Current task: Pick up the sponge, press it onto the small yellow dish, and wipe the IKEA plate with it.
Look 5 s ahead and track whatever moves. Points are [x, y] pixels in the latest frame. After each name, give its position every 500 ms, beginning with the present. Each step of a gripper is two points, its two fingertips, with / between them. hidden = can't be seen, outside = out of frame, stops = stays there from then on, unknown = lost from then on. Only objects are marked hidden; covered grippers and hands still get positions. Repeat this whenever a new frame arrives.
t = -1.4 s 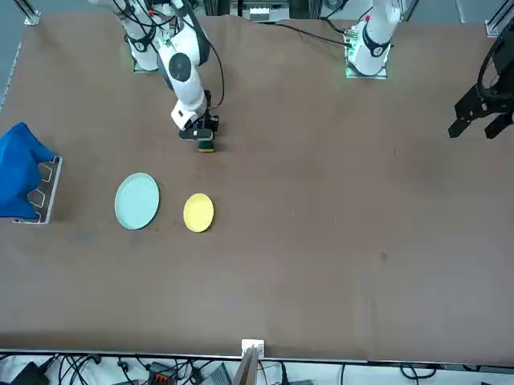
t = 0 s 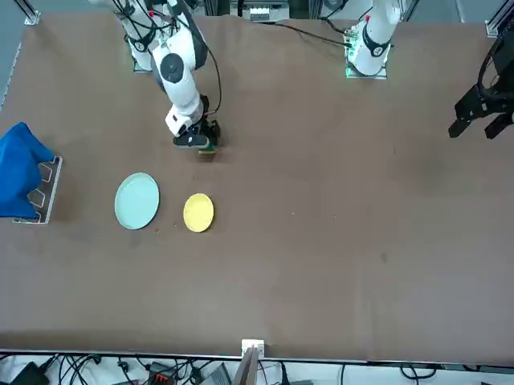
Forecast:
left gripper: [219, 142]/[198, 141] [197, 151]/[173, 150] [174, 161]/[148, 159] [151, 170]/[123, 168] [106, 174]/[75, 171] [67, 169]/[33, 165] [57, 159]/[23, 154] [68, 156]/[34, 151] [72, 154]/[39, 149] stops

